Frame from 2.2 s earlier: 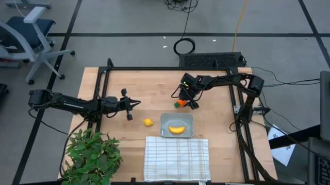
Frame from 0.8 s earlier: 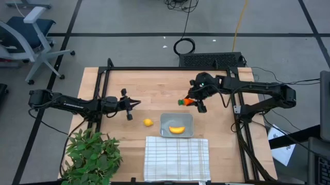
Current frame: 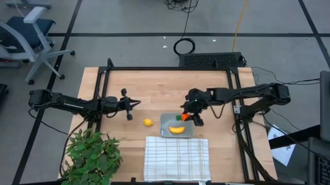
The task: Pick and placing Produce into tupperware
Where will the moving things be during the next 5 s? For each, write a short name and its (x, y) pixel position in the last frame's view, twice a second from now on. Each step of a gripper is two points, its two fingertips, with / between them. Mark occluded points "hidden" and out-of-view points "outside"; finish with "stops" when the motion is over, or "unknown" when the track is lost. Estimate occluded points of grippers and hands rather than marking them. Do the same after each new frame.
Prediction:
orange toy carrot: (184, 117) (182, 120) (180, 122) (178, 123) (178, 123) (178, 124) stops
robot's right gripper: (185, 120)/(183, 115) (183, 124)/(181, 119) (179, 124)/(177, 119) (179, 126)/(177, 121) (179, 126)/(178, 121) stops

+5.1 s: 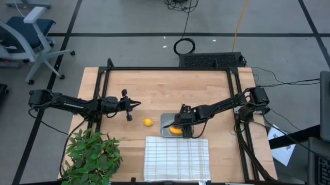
robot's right gripper: (181, 127)/(181, 121) (181, 127)/(181, 121) (179, 123)/(179, 118) (177, 118)/(177, 118) (186, 99)/(186, 99) (199, 96)/(199, 96) (201, 99)/(201, 99) (204, 104)/(204, 104) stops

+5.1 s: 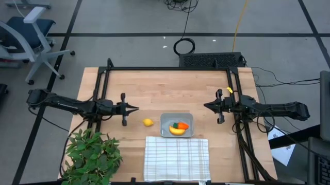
robot's left gripper: (139, 109)/(139, 109) (134, 112)/(133, 113) (134, 111)/(134, 112) (139, 111)/(139, 112) (145, 109)/(145, 110) (149, 105)/(149, 106) (151, 107)/(151, 108) (148, 111)/(148, 112) (147, 111)/(147, 114) (147, 110)/(145, 121) (150, 114)/(148, 126)

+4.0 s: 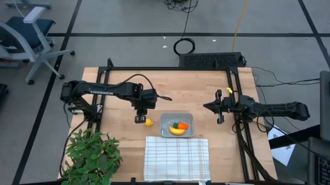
yellow toy lemon: (148, 122) (148, 122) (148, 122) (148, 122) (148, 122) (148, 122) (149, 121) (148, 118) hidden (144, 103) (143, 101)
robot's left gripper: (147, 111)/(147, 114) (147, 110)/(145, 121) (150, 114)/(148, 126) (151, 117)/(149, 129) (149, 116)/(147, 128) (149, 116)/(147, 127) (148, 119)/(147, 124) (148, 114)/(146, 120) (151, 109)/(151, 114) (150, 98)/(151, 108) (146, 95)/(149, 105)

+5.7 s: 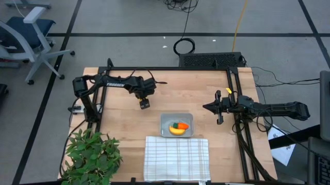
yellow toy lemon: (142, 99) hidden hidden hidden hidden (160, 101) (169, 111) (172, 117) hidden hidden hidden
robot's left gripper: (144, 95)/(146, 102) (143, 96)/(145, 101) (143, 96)/(144, 101) (147, 94)/(147, 100) (155, 95)/(155, 101) (163, 100)/(163, 107) (172, 108)/(172, 115) (176, 112)/(176, 119) (176, 115)/(177, 122) (176, 119)/(176, 126) (175, 119)/(175, 125)

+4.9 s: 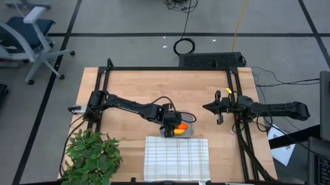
robot's left gripper: (175, 118)/(175, 125) (175, 118)/(175, 125) (173, 119)/(173, 125) (172, 118)/(173, 124) (172, 118)/(173, 124) (173, 120)/(173, 127) (173, 119)/(172, 128) (173, 116)/(172, 122) (163, 108)/(163, 108) (163, 107)/(163, 107) (153, 108)/(153, 108)

